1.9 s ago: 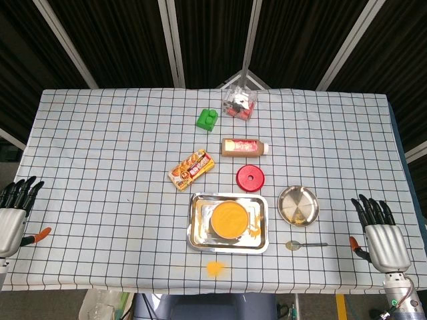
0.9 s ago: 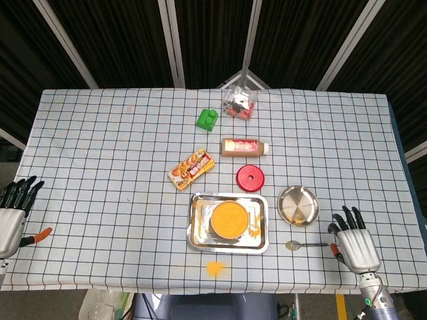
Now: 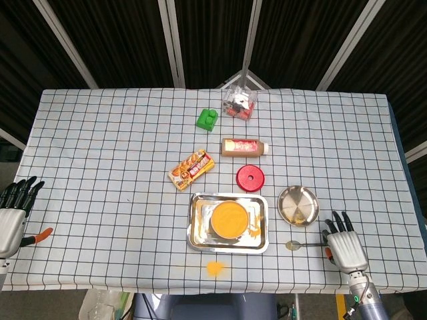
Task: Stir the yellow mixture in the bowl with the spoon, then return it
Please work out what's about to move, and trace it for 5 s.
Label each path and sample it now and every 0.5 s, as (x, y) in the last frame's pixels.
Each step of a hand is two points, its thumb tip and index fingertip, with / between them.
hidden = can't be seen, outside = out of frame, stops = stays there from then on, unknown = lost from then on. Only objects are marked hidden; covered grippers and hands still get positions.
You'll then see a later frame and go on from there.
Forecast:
clear plastic spoon: (305, 245) (305, 245) (305, 245) (305, 245) (305, 245) (305, 246) (305, 244) (304, 235) (295, 220) (267, 220) (257, 219)
right robot hand: (327, 249)/(325, 240) (324, 248)/(323, 241) (324, 248)/(322, 241) (322, 248)/(321, 240) (322, 248)/(320, 240) (322, 248)/(320, 242) (322, 246)/(321, 241) (320, 238)/(320, 233) (311, 223)/(310, 217) (283, 222)/(282, 216) (272, 221)/(271, 215)

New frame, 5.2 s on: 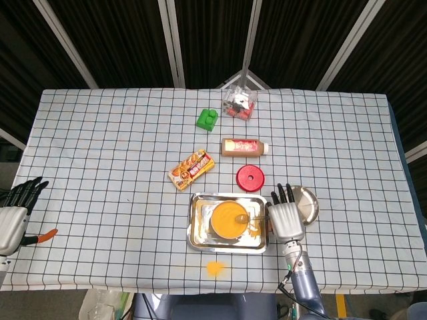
clear plastic spoon: (255, 218) (249, 218) (246, 219) (246, 218) (246, 218) (246, 219) stops
right robot hand: (270, 221)/(269, 214) (266, 220)/(264, 213) (262, 220)/(260, 213) (259, 219)/(257, 211) (259, 220)/(256, 210) (262, 221)/(259, 212) (264, 223)/(261, 214) (259, 223)/(255, 212) (253, 223)/(249, 213) stops

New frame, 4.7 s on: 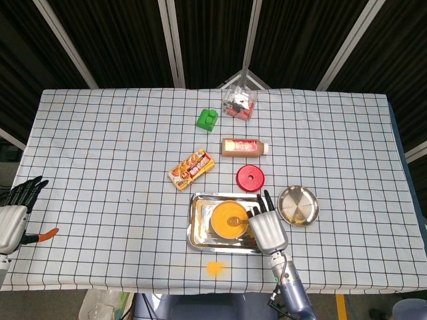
clear plastic spoon: (246, 221) (246, 222) (246, 223) (246, 222) (244, 222) (243, 220) (242, 217) (240, 215) (236, 213) (233, 210) (232, 211)
right robot hand: (253, 223)/(250, 213) (253, 223)/(250, 214) (254, 223)/(250, 214) (254, 222)/(250, 214) (254, 221)/(251, 215) (252, 220)/(250, 214) (252, 217)/(250, 211) (248, 216)/(245, 209) (243, 213)/(240, 206) (238, 211)/(235, 203) (237, 211)/(234, 204)

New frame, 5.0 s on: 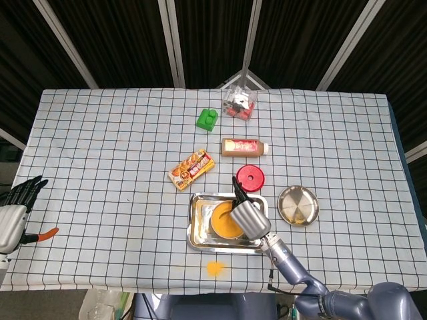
clear plastic spoon: (232, 211) (236, 213) (238, 211) (238, 207) (240, 212) (239, 213) (240, 214) (242, 218) (243, 221) (240, 214) (243, 213)
right robot hand: (237, 211)/(234, 204) (241, 213)/(238, 206) (243, 211)/(240, 205) (242, 207)/(240, 201) (244, 211)/(242, 205) (244, 213)/(241, 207) (246, 214)/(243, 208) (248, 217)/(245, 211) (248, 221)/(246, 215) (245, 213)/(242, 207) (248, 213)/(246, 207)

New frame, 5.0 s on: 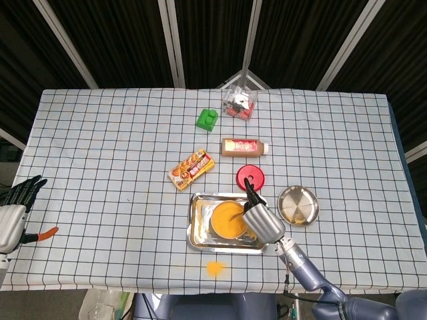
clear plastic spoon: (243, 213) (246, 218) (248, 221) (248, 213) (247, 210) (244, 208) (242, 213) (242, 217) (244, 213) (248, 212) (256, 206)
right robot hand: (248, 213)/(246, 207) (251, 218)/(248, 212) (253, 220)/(251, 214) (253, 213)/(251, 207) (253, 210)/(250, 204) (250, 208)/(248, 202) (248, 213)/(245, 207) (247, 216)/(245, 210) (250, 213)/(248, 207) (255, 212)/(252, 206) (262, 205)/(260, 198)

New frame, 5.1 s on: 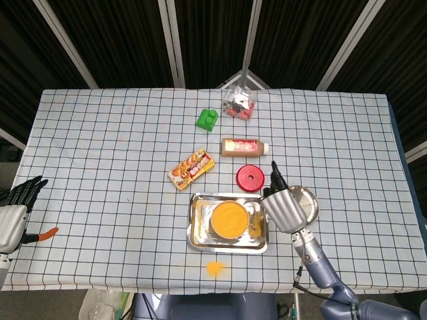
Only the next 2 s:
clear plastic spoon: (262, 202) (302, 203) stops
right robot hand: (268, 200)/(266, 193) (310, 201)/(307, 195) (310, 205)/(308, 200) (313, 205)/(310, 195) (327, 204)/(320, 181)

